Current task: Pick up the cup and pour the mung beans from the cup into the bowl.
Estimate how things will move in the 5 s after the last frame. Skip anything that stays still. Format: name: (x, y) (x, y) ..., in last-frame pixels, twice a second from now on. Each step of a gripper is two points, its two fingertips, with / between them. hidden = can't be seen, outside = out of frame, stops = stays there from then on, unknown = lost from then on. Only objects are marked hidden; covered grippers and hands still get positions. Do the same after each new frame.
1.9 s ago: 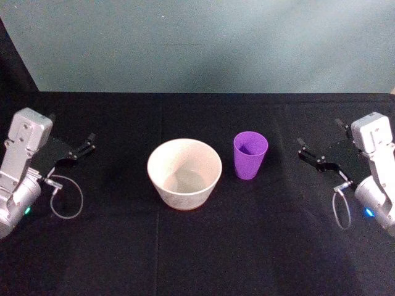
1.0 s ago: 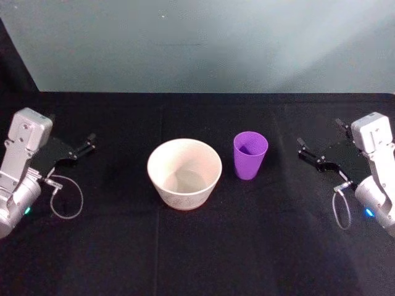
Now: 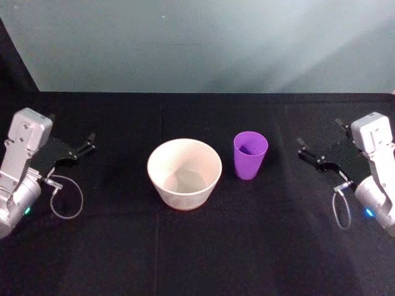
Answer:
purple cup: (249, 155) (249, 155) (249, 155) (249, 155) (249, 155) (249, 155) (249, 155) (249, 155) (250, 154) (252, 146) (256, 132)
robot's right gripper: (300, 143)/(336, 124) (300, 152)/(335, 133) (275, 175)/(309, 155) (246, 178)/(278, 159) (236, 169)/(267, 153) (235, 165)/(266, 150) (230, 160)/(261, 146) (227, 157)/(258, 143) (230, 156)/(255, 145) (234, 147)/(257, 137) (238, 127)/(262, 116)

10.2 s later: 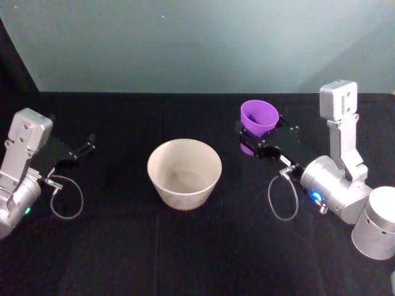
purple cup: (257, 126) (256, 125) (244, 122) (229, 123) (218, 127) (213, 133) (211, 136) (211, 139) (207, 142) stops
mung beans: hidden hidden hidden (239, 127) hidden hidden hidden (214, 146) (207, 149) (200, 152) (198, 153)
robot's right gripper: (238, 127)/(262, 116) (237, 127)/(261, 115) (226, 128)/(249, 109) (213, 133)/(233, 108) (207, 140)/(221, 112) (204, 145)/(211, 115) (204, 148)/(205, 120) (204, 150)/(203, 122) (201, 153)/(197, 126) stops

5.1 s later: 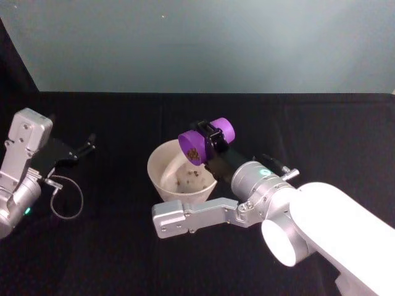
mung beans: (197, 154) (196, 156) (193, 161) (190, 167) (187, 172) (186, 175) (185, 178) (185, 179) stops

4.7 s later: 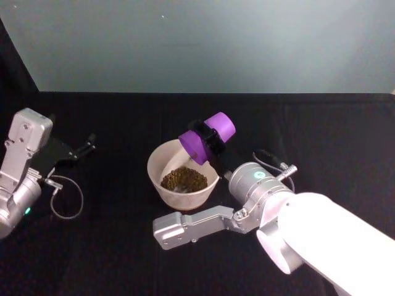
purple cup: (207, 138) (206, 136) (204, 134) (211, 128) (230, 117) (245, 121) (253, 131) (254, 143) (253, 148) (253, 154) (253, 158)
robot's right gripper: (205, 148)/(193, 125) (205, 146)/(191, 125) (204, 144)/(188, 126) (205, 136)/(197, 112) (219, 125)/(229, 98) (233, 127)/(255, 105) (237, 135)/(262, 119) (236, 145)/(261, 134) (235, 150)/(259, 140) (232, 155)/(256, 145) (230, 148)/(264, 135)

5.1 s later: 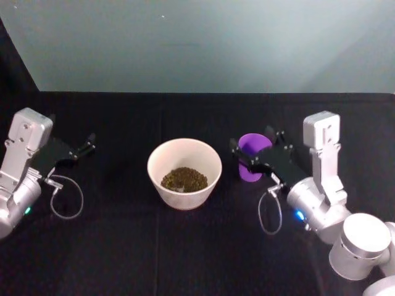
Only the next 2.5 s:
robot's right gripper: (232, 144)/(266, 131) (259, 117)/(296, 105) (289, 129)/(325, 120) (289, 137)/(324, 128) stops

